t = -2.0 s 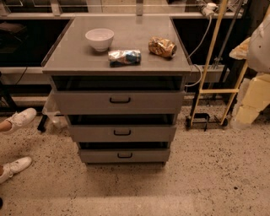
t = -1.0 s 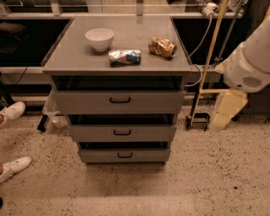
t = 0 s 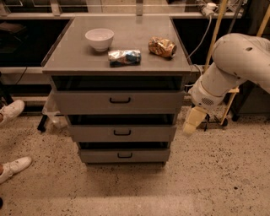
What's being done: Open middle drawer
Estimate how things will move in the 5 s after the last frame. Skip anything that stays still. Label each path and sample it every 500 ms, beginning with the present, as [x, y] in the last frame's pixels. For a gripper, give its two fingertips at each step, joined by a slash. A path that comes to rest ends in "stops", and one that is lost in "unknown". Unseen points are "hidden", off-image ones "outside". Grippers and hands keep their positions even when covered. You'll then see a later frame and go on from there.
robot gripper: [187, 134]/[189, 92] [169, 146]/[169, 105] [156, 151]/[157, 112] [147, 154]/[150, 116] [138, 157]/[143, 120] [134, 153]/[141, 116] [130, 149]/[139, 113] [131, 153]/[142, 119] [132, 153]/[146, 123] [133, 146]/[150, 119] [133, 144]/[151, 118]

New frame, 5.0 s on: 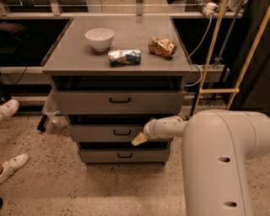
robot gripper: [133, 144]/[151, 118] [133, 146]/[149, 120] [133, 146]/[148, 121] [136, 140]/[145, 125] [140, 134]/[142, 130] stops

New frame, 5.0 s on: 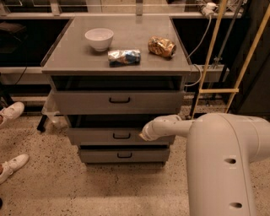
grey drawer with black handle: [121, 130] [121, 131] [121, 131] [122, 132] [122, 132] [122, 133] [121, 134] [121, 134] [121, 135] stops
robot gripper: [140, 135]/[143, 131] [140, 136]/[143, 132] [140, 137]/[143, 132] [140, 138]/[144, 133] [140, 139]/[144, 134] [140, 140]/[144, 135] [140, 141]/[144, 136] [140, 143]/[144, 137] [140, 144]/[144, 138] [140, 145]/[144, 139] [140, 146]/[145, 140]

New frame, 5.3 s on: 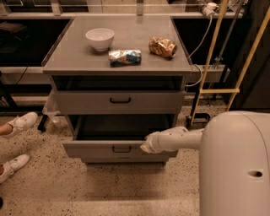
grey drawer with black handle: [121, 137] [121, 138] [121, 138] [121, 139] [121, 140] [121, 140] [121, 141] [121, 142] [121, 143] [121, 144] [121, 145]
robot gripper: [140, 147]/[145, 141] [140, 149]/[145, 143] [140, 150]/[145, 144] [140, 151]/[145, 145] [140, 152]/[145, 146] [140, 153]/[145, 147] [141, 155]/[145, 149] [141, 157]/[145, 150] [141, 158]/[145, 151] [141, 160]/[145, 153] [141, 163]/[146, 155]

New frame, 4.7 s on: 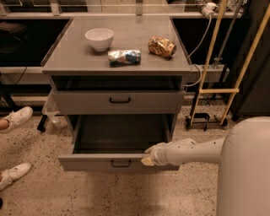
robot gripper: [141, 161]/[145, 153] [141, 163]/[146, 155] [141, 164]/[146, 156] [141, 165]/[146, 157] [142, 165]/[146, 157] [142, 167]/[146, 159] [142, 168]/[146, 160] [142, 169]/[146, 161] stops

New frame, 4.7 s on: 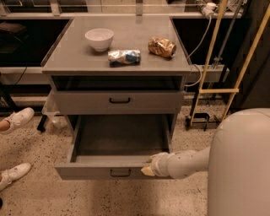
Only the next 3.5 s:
robot gripper: [141, 170]/[147, 162] [142, 171]/[147, 162] [142, 171]/[147, 162] [141, 173]/[151, 160] [140, 180]/[160, 153] [148, 182]/[173, 152] [157, 183]/[187, 151] [162, 184]/[195, 151]

